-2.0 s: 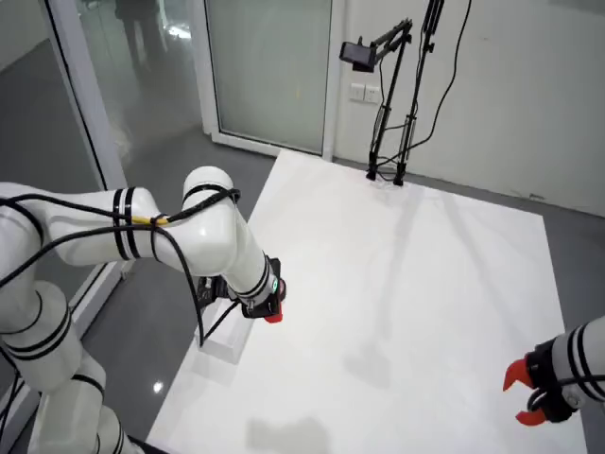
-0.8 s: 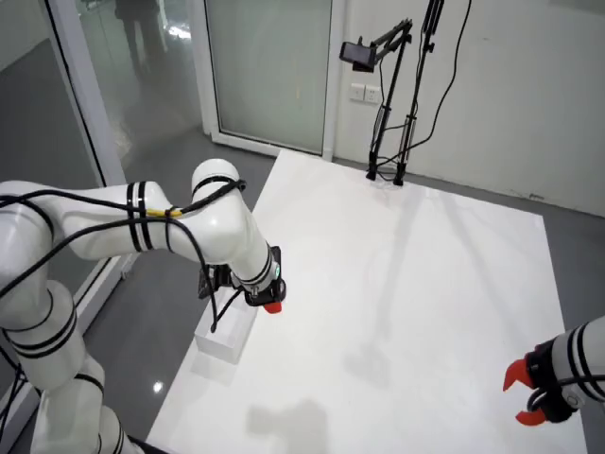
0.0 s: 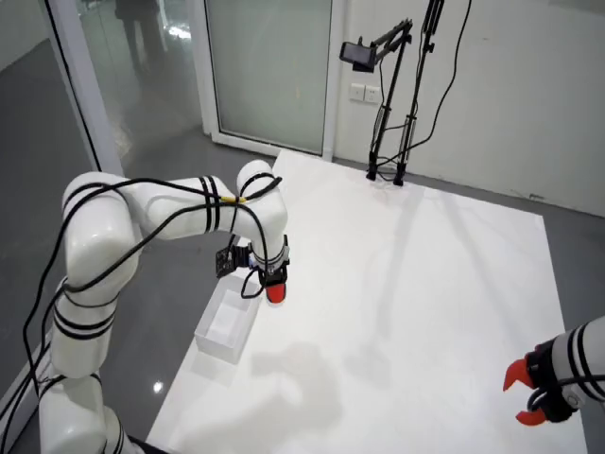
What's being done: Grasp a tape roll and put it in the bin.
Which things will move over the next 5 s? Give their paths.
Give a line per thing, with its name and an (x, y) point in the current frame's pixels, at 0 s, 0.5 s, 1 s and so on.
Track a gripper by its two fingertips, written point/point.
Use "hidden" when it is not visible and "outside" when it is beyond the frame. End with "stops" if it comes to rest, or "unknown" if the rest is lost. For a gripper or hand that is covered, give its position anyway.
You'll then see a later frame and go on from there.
black tape roll: (276, 291) (276, 291) (276, 291) (276, 291) (276, 291) (275, 290) (280, 284) (291, 282) (295, 265) (275, 257) (241, 262)
gripper: (275, 268)/(276, 299) (275, 266)/(277, 297) (278, 274)/(280, 303) (279, 278)/(281, 305) (282, 278)/(284, 305) (282, 285)/(283, 299) (285, 294)/(285, 295) (297, 290)/(297, 291) (303, 272)/(303, 273) (275, 261)/(275, 262) (243, 268)/(243, 269)

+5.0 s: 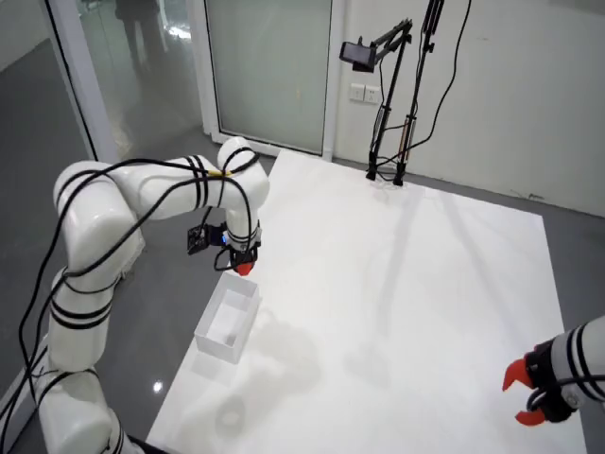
black tape roll: (241, 262) (226, 281) (222, 292) (224, 301) (223, 302) (228, 299) (229, 298) (231, 322) stops
gripper: (243, 268)/(243, 269) (229, 286)/(229, 286) (226, 299)/(226, 299) (230, 307)/(230, 307) (229, 309)/(229, 309) (233, 306)/(233, 306) (235, 304)/(235, 305) (234, 297)/(236, 312) (235, 305)/(235, 306) (244, 311)/(244, 311) (254, 303)/(254, 303)

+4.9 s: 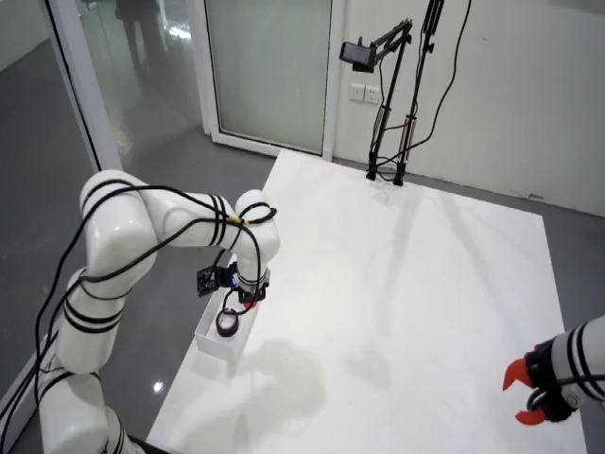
gripper: (252, 304)/(252, 304) (263, 303)/(263, 303) (272, 325)/(272, 325) (274, 350)/(274, 350) (273, 353)/(273, 353) (270, 329)/(270, 329) (266, 311)/(266, 311) (269, 324)/(269, 324) (269, 323)/(269, 323) (266, 312)/(266, 312) (268, 319)/(268, 319)

